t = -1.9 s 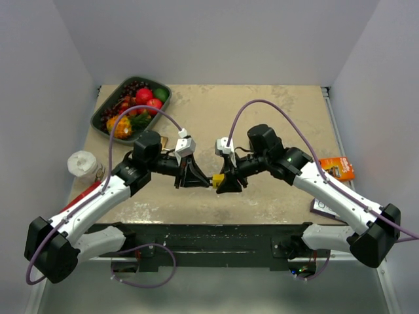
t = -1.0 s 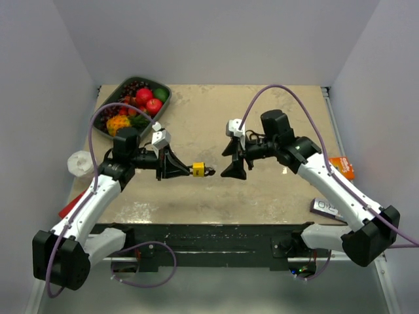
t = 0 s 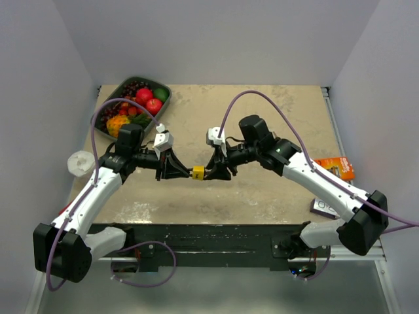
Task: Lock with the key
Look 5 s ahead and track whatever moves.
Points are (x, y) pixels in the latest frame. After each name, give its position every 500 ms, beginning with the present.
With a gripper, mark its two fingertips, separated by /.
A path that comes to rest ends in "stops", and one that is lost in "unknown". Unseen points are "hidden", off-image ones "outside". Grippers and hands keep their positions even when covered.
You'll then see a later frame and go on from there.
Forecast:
yellow padlock: (198, 173) (198, 172) (198, 170) (199, 168) (199, 165) (199, 164) (199, 170) (201, 179) (203, 195) (203, 194) (201, 198)
small silver keys: (209, 174) hidden hidden (227, 157) (231, 153) (235, 149) stops
robot's left gripper: (189, 172)/(189, 174) (190, 172)/(190, 174) (190, 172)/(190, 174) (190, 168)/(190, 170) (190, 165)/(191, 166) (190, 165)/(191, 166) (190, 171)/(190, 172) (191, 175)/(191, 176) (195, 191)/(195, 193) (194, 192)/(194, 193) (191, 199)/(190, 201)
robot's right gripper: (206, 177)/(206, 169) (207, 175)/(207, 173) (218, 171)/(218, 171) (225, 158)/(225, 157) (229, 153)/(229, 153) (233, 145)/(233, 145) (226, 141)/(236, 131) (230, 171)/(232, 147) (225, 202)/(220, 175) (219, 208)/(213, 182) (218, 208)/(213, 180)

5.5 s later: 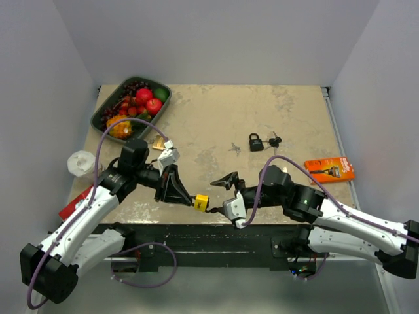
robot's right gripper: (216, 209)/(210, 185) (212, 207)/(208, 189) (211, 208)/(206, 191) (211, 208)/(206, 192) (213, 211)/(208, 194) (213, 210)/(207, 195) (211, 208)/(206, 197) (210, 209)/(206, 200) (209, 211)/(206, 200) (209, 209)/(207, 197) (209, 209)/(207, 195)

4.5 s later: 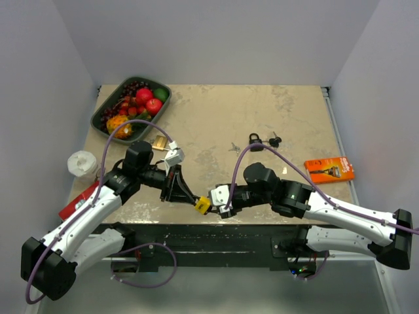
yellow padlock: (202, 205) (203, 204) (202, 203) (201, 203) (198, 208) (195, 204) (191, 201) stops
robot's left gripper: (196, 200)/(196, 201) (197, 199)/(196, 200) (197, 198)/(197, 200) (197, 192)/(197, 193) (191, 200)/(191, 201) (187, 196)/(187, 197) (184, 192)/(184, 192) stops
robot's right gripper: (209, 209)/(207, 196) (210, 209)/(207, 194) (209, 208)/(207, 192) (206, 204)/(206, 192) (216, 181)/(219, 161) (210, 207)/(208, 180) (207, 211)/(203, 184) (202, 211)/(198, 187) (199, 211)/(194, 190) (197, 207)/(193, 188) (197, 207)/(193, 189)

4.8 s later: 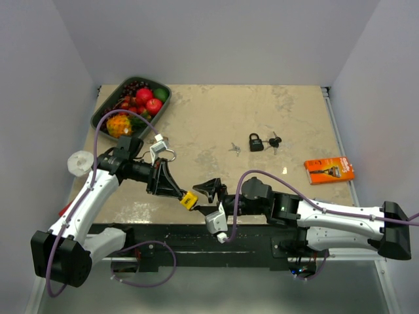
yellow padlock: (189, 200) (188, 200) (188, 200) (187, 201) (185, 198) (183, 194) (180, 184) (181, 179) hidden hidden hidden
robot's left gripper: (183, 194)/(182, 195) (182, 194)/(182, 195) (182, 194)/(182, 195) (182, 195)/(182, 195) (181, 196)/(181, 196) (179, 189)/(179, 190) (174, 184)/(174, 184) (176, 175)/(176, 175) (177, 173)/(177, 172) (168, 158)/(177, 157) (159, 147)/(173, 148)
robot's right gripper: (197, 208)/(192, 188) (197, 206)/(193, 190) (196, 206)/(193, 194) (195, 204)/(193, 197) (192, 204)/(191, 197) (205, 199)/(205, 176) (187, 190)/(193, 166) (178, 189)/(182, 165) (179, 183)/(182, 170) (194, 159)/(201, 149) (210, 149)/(220, 145)

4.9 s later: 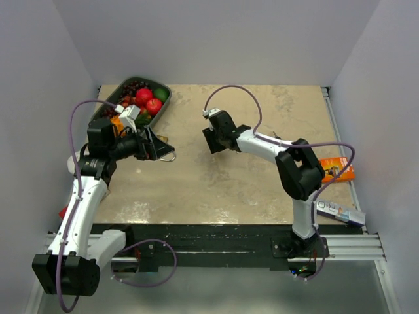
brass padlock: (163, 147) (163, 147) (163, 147) (163, 147) (163, 147) (163, 147) (163, 148) (165, 151) (174, 166) (176, 162) (175, 161)
robot's left gripper: (159, 146)/(173, 148) (159, 149)/(173, 151) (157, 150)/(172, 151) (152, 132)/(167, 145) (156, 129)/(153, 149) (162, 132)/(156, 149) (166, 136)/(159, 153) (165, 142)/(160, 154) (168, 158)/(170, 170) (167, 164)/(177, 167) (169, 165)/(177, 156)
robot's right gripper: (212, 148)/(221, 144) (211, 149)/(222, 146) (212, 149)/(225, 148) (208, 147)/(228, 145) (199, 129)/(219, 120) (203, 131)/(221, 119) (205, 133)/(222, 121) (207, 132)/(224, 120) (219, 132)/(236, 121) (217, 140)/(231, 130) (192, 149)/(207, 140)

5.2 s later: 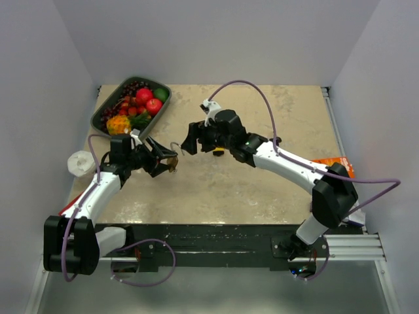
brass padlock: (174, 159) (173, 156) (181, 151) (190, 146) (198, 141) (194, 162) (196, 171) stops
robot's left gripper: (169, 166)/(176, 154) (169, 163)/(175, 149) (170, 156)/(174, 142) (170, 153)/(174, 139) (165, 147)/(171, 135) (164, 143)/(170, 164) (184, 159)/(184, 174) (188, 170)/(188, 174) (188, 171)/(188, 175) stops
robot's right gripper: (181, 147)/(197, 141) (168, 155)/(180, 150) (168, 153)/(177, 149) (171, 149)/(174, 148) (197, 146)/(200, 145) (198, 168)/(199, 165) (200, 175)/(200, 171) stops

